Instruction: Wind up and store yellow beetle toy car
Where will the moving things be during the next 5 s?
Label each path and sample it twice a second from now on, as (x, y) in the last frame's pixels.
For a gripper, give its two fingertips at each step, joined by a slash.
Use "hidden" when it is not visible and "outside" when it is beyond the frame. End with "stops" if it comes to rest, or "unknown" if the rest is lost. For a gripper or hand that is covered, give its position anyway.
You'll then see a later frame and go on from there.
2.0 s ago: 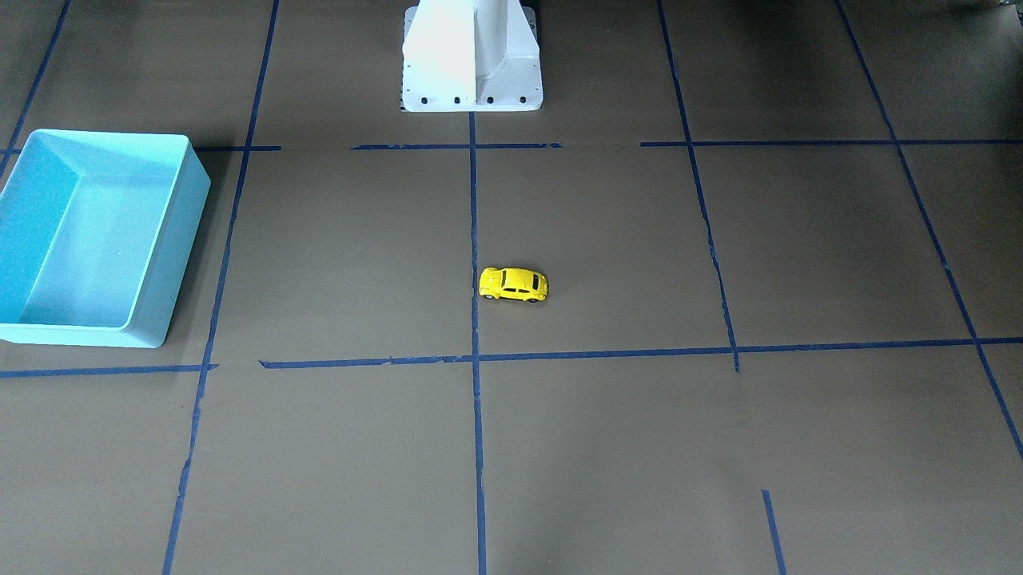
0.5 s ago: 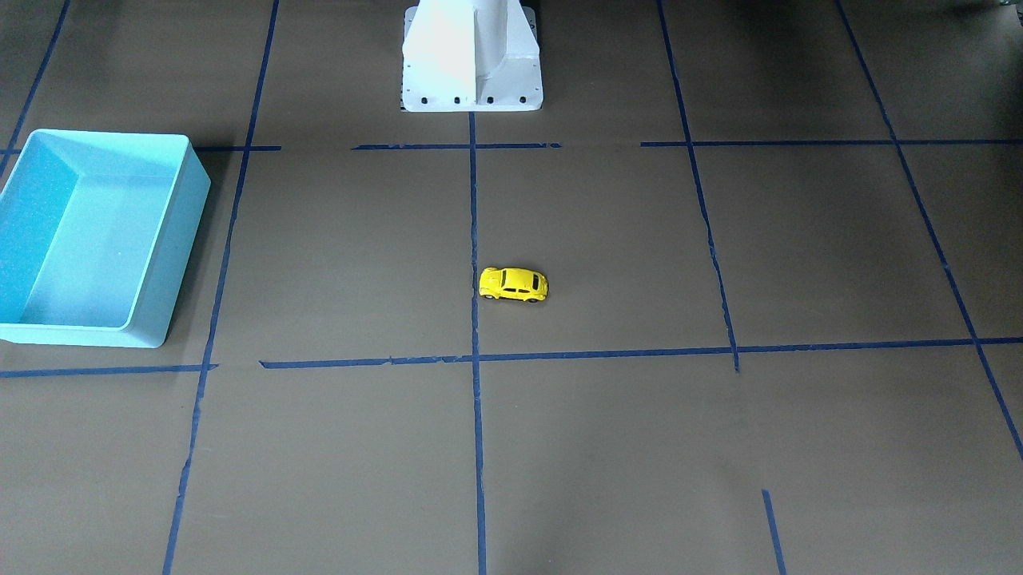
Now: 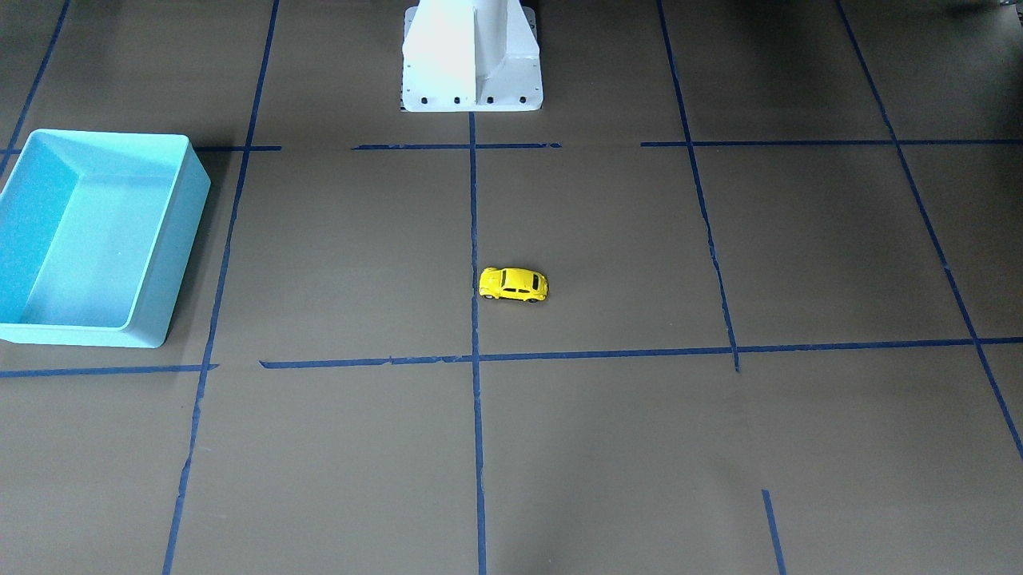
robot's left gripper: outside outside (958, 254)/(883, 224) (818, 253)/(775, 202) (695, 241)/(681, 188) (614, 257)/(615, 204) (559, 280)/(565, 227) (526, 294)/(531, 242) (521, 296)/(526, 245) (517, 307)/(522, 256) (511, 305)/(517, 255)

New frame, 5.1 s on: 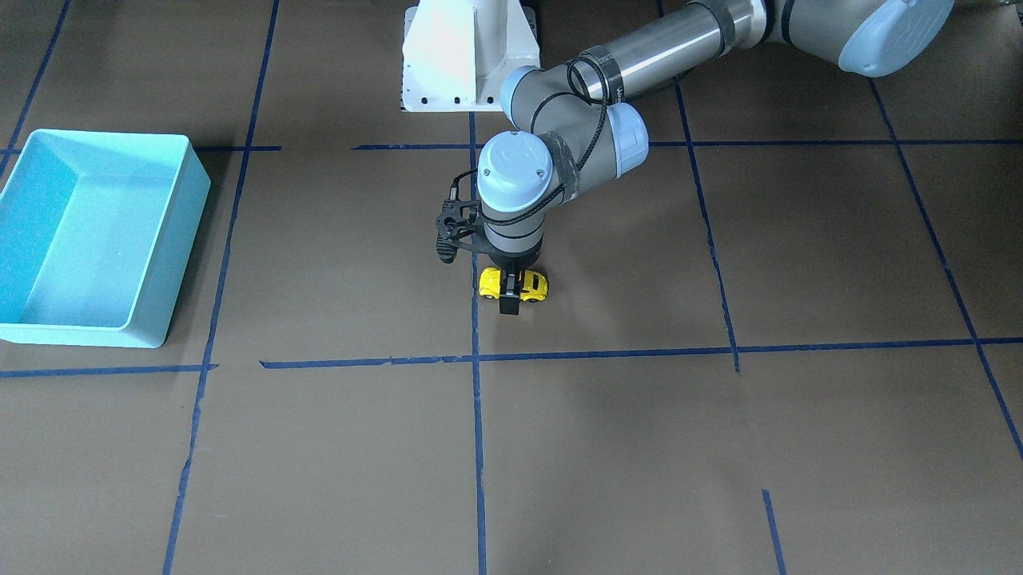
robot's left gripper: (511, 305)/(517, 255) (513, 306)/(518, 260) (512, 303)/(517, 269) (510, 299)/(514, 275) (524, 288)/(527, 264) (520, 283)/(523, 259) (507, 281)/(509, 259) (505, 282)/(507, 260) (507, 285)/(509, 263) (528, 293)/(529, 270) (558, 298)/(559, 275)

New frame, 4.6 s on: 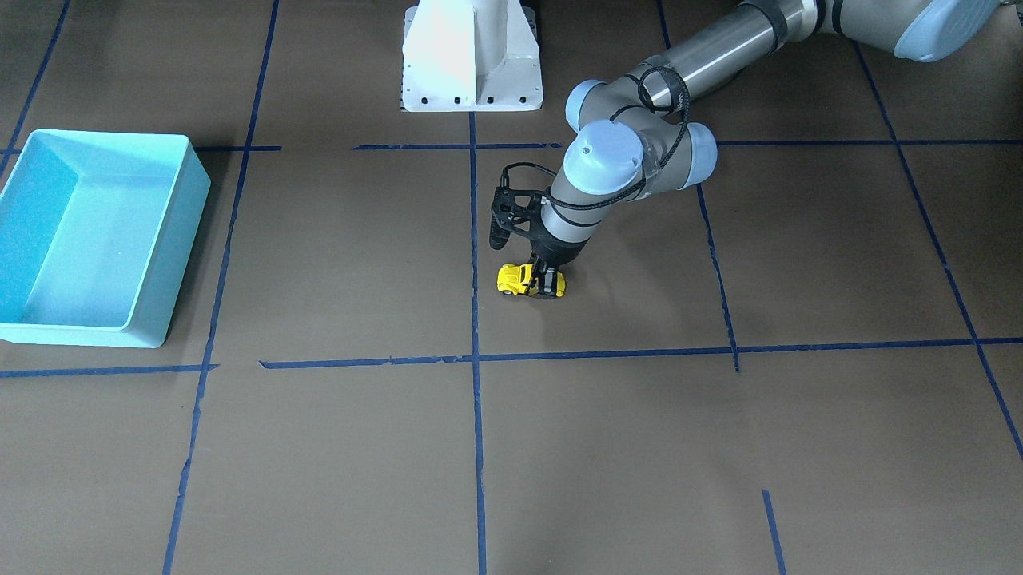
yellow beetle toy car: (531, 281) (509, 280) (486, 278) (464, 276) (389, 271) (311, 266) (234, 261) stops
robot's left gripper: (530, 293)/(532, 270) (562, 299)/(564, 275) (592, 300)/(593, 268) (596, 306)/(598, 257) (615, 314)/(613, 262) (697, 317)/(678, 261) (803, 321)/(766, 266) (938, 319)/(875, 273) outside/(971, 256) outside/(1021, 219) outside
robot's right gripper: outside outside outside outside outside outside outside outside (85, 200)/(17, 237) (155, 213)/(91, 254) (164, 212)/(103, 255)

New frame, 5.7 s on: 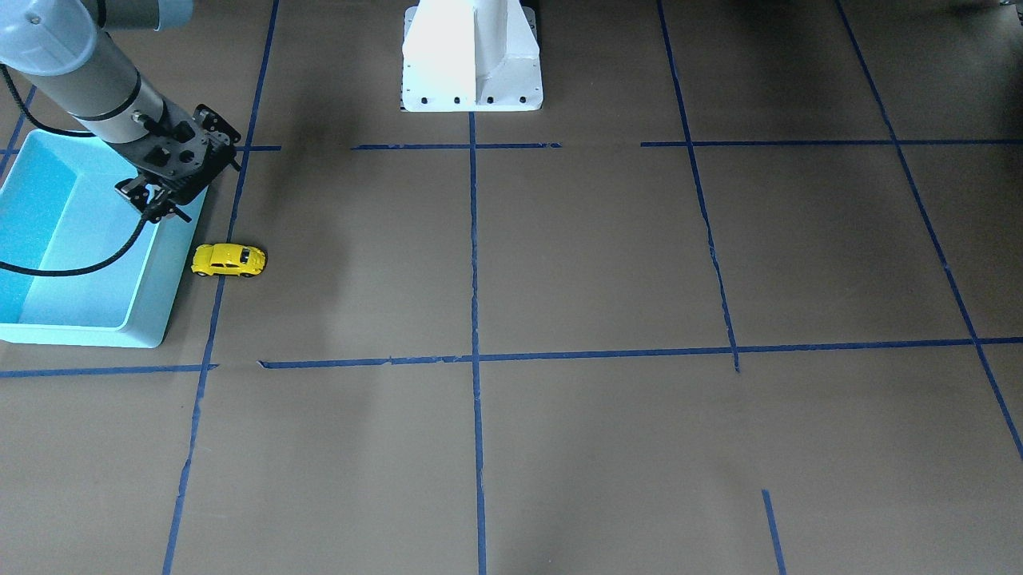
robot's right gripper: (235, 169)/(190, 216) (246, 167)/(222, 218) (224, 195)/(210, 245) (210, 213)/(199, 263) (211, 223)/(200, 273) (223, 236)/(213, 285) (232, 244)/(221, 293) (231, 245)/(221, 293) (230, 242)/(220, 290) (231, 243)/(222, 287) (233, 254)/(228, 279)

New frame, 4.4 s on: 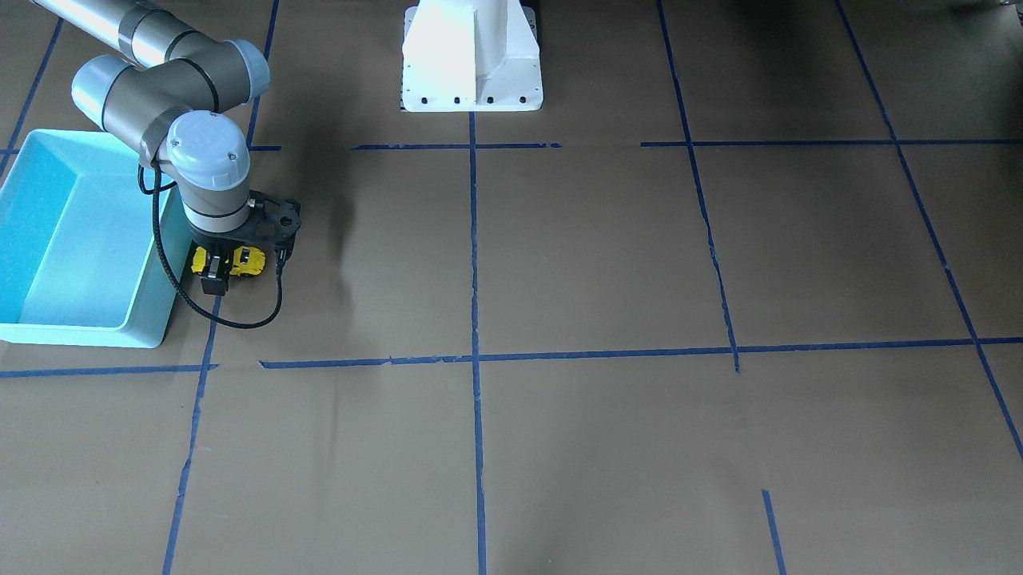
yellow beetle toy car: (229, 260) (229, 265) (220, 262) (207, 254) (166, 245) (123, 235) (95, 233) (105, 248) (114, 256) (121, 262) (121, 262)
robot's right gripper: (231, 243)/(221, 287) (233, 254)/(227, 278) (230, 260)/(223, 285) (213, 242)/(202, 270) (155, 215)/(148, 243) (111, 210)/(105, 236) (101, 221)/(95, 247) (110, 236)/(105, 262) (119, 237)/(114, 264) (123, 219)/(113, 271) (47, 218)/(15, 274)

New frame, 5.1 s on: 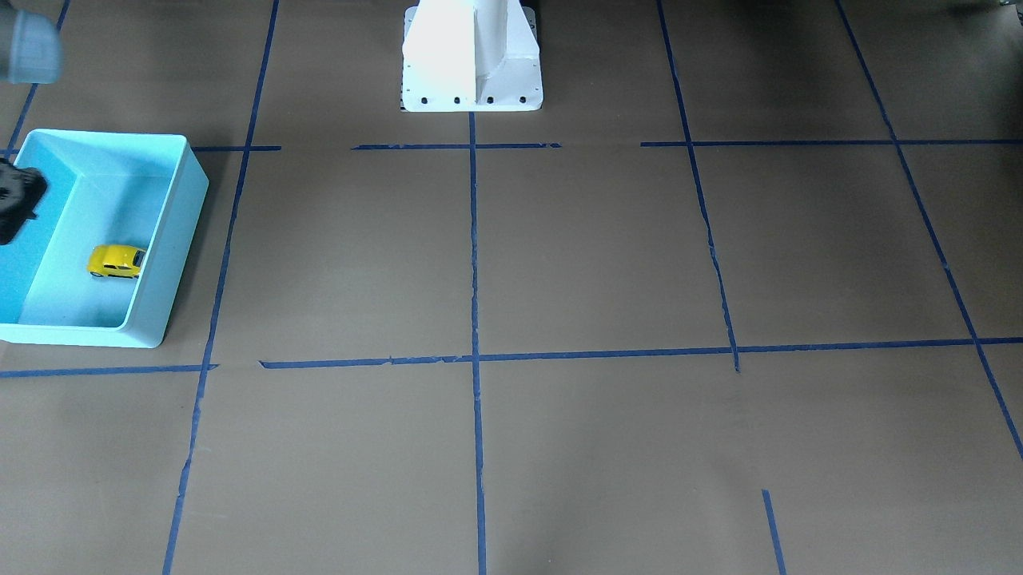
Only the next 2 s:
robot's right gripper: (27, 218)/outside outside outside outside outside

